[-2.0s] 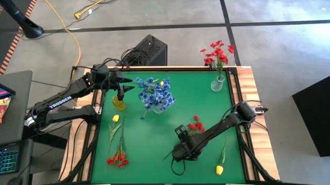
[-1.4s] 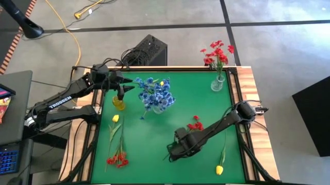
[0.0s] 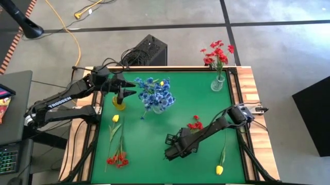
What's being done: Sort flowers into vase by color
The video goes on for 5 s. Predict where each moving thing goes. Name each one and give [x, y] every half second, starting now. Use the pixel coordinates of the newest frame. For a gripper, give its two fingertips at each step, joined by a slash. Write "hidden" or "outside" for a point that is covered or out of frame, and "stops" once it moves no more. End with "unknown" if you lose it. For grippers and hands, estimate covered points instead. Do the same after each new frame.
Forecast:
red flower bunch: [188, 135] [187, 121] [187, 106] [202, 91] [218, 77] [233, 62] [247, 57] [254, 55] [249, 57] [248, 55] [247, 53]
robot's left gripper: [135, 87]/[136, 92] [135, 86]/[136, 92] [135, 86]/[136, 92] [135, 85]/[136, 91] [134, 83]/[136, 89] [133, 81]/[135, 86] [134, 78]/[136, 83] stops
robot's right gripper: [177, 140]/[184, 143] [181, 140]/[182, 141] [185, 121]/[185, 121] [196, 97]/[197, 97] [214, 83]/[215, 82] [225, 77]/[226, 76] [235, 71]/[236, 71] [240, 69]/[241, 69] [236, 71]/[237, 71] stops

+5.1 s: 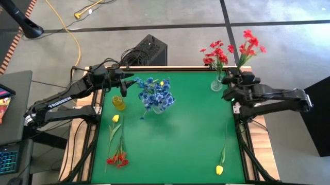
red flower bunch: [247, 53] [246, 53] [246, 53] [244, 54] [238, 55] [234, 57] [232, 59] [231, 63] [230, 66] [229, 69] [231, 70]
robot's left gripper: [134, 75]/[136, 81] [134, 75]/[137, 80] [134, 75]/[137, 81] [134, 76]/[137, 81] [134, 76]/[137, 81] [134, 76]/[136, 82] [134, 76]/[136, 82] [134, 77]/[136, 82] [134, 82]/[136, 87] [134, 95]/[136, 100] [130, 112]/[132, 116]
robot's right gripper: [237, 67]/[237, 67] [229, 72]/[230, 72] [228, 68]/[228, 68] [232, 65]/[232, 65] [228, 67]/[229, 66] [226, 69]/[227, 68] [223, 70]/[225, 70] [221, 72]/[226, 70] [224, 76]/[231, 74] [214, 90]/[219, 88] [211, 105]/[216, 102]

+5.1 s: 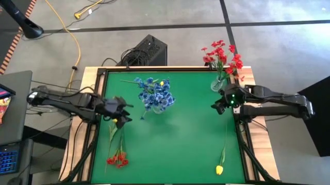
red flower bunch: [119, 151] [119, 151] [119, 151] [119, 150] [121, 150] [123, 153] [124, 153] [124, 153] [124, 155] [132, 159] [146, 164]
robot's left gripper: [130, 115]/[132, 120] [126, 134]/[129, 138] [122, 140]/[127, 144] [120, 142]/[125, 146] [123, 141]/[125, 143] [135, 146]/[135, 146] [131, 141]/[133, 143] [127, 137]/[133, 142] [129, 142]/[130, 144] [143, 148]/[143, 148] [155, 152]/[155, 152]
robot's right gripper: [211, 107]/[215, 103] [209, 114]/[212, 109] [209, 119]/[212, 113] [210, 121]/[212, 115] [209, 121]/[212, 114] [206, 125]/[207, 118] [205, 129]/[205, 122] [205, 130]/[205, 123] [200, 133]/[200, 125] [190, 150]/[186, 143] [172, 150]/[170, 146]

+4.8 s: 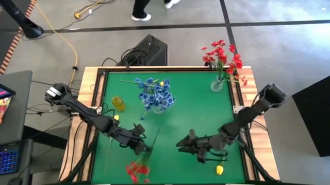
red flower bunch: [142, 163] [151, 165] [150, 164] [150, 165] [164, 157] [187, 130] [214, 86] [219, 70] [221, 64] [219, 62] [217, 61]
robot's left gripper: [150, 150]/[150, 150] [157, 151]/[157, 151] [157, 151]/[157, 151] [158, 150]/[158, 151] [159, 136]/[159, 139] [154, 130]/[153, 135] [146, 123]/[143, 130] [142, 109]/[140, 115] [144, 97]/[143, 103] stops
robot's right gripper: [179, 151]/[176, 146] [165, 149]/[163, 147] [161, 143]/[158, 141] [160, 143]/[160, 142] [174, 146]/[173, 146] [196, 123]/[196, 122] [210, 89]/[210, 89] [214, 76]/[215, 76] [218, 72]/[219, 72] stops

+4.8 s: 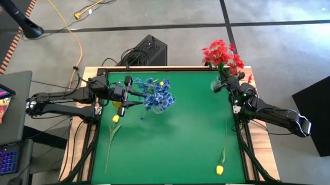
robot's left gripper: [144, 96]/[143, 102] [144, 97]/[143, 102] [144, 97]/[143, 103] [144, 97]/[143, 103] [144, 98]/[143, 103] [144, 98]/[143, 103] [144, 98]/[143, 103] [144, 98]/[143, 104] [144, 99]/[143, 104] [143, 104]/[141, 109] [139, 109]/[137, 114]
robot's right gripper: [219, 72]/[220, 71] [216, 73]/[217, 73] [217, 73]/[218, 73] [217, 75]/[218, 74] [217, 75]/[218, 75] [217, 75]/[218, 75] [215, 76]/[219, 74] [214, 79]/[219, 76] [212, 84]/[216, 80] [203, 113]/[202, 107] [208, 137]/[205, 131]

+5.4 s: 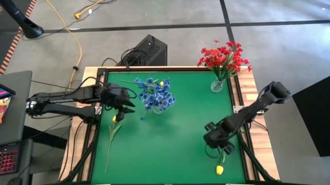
yellow tulip: [223, 155] [223, 155] [220, 154] [194, 139] [173, 115] [155, 90] [149, 69] [146, 53] stops
robot's left gripper: [134, 107]/[134, 112] [135, 106]/[134, 111] [135, 106]/[134, 111] [135, 107]/[134, 112] [132, 113]/[129, 118] [130, 94]/[128, 101] [135, 71]/[134, 77] [140, 67]/[139, 72] [140, 67]/[139, 72] [140, 66]/[140, 66] [139, 65]/[139, 65]
robot's right gripper: [219, 147]/[215, 142] [229, 154]/[224, 149] [224, 152]/[223, 151] [192, 142]/[192, 141] [171, 132]/[170, 131] [148, 98]/[148, 97] [140, 67]/[140, 67] [142, 60]/[142, 59] [142, 58]/[142, 58] [142, 60]/[142, 59] [144, 65]/[143, 59]

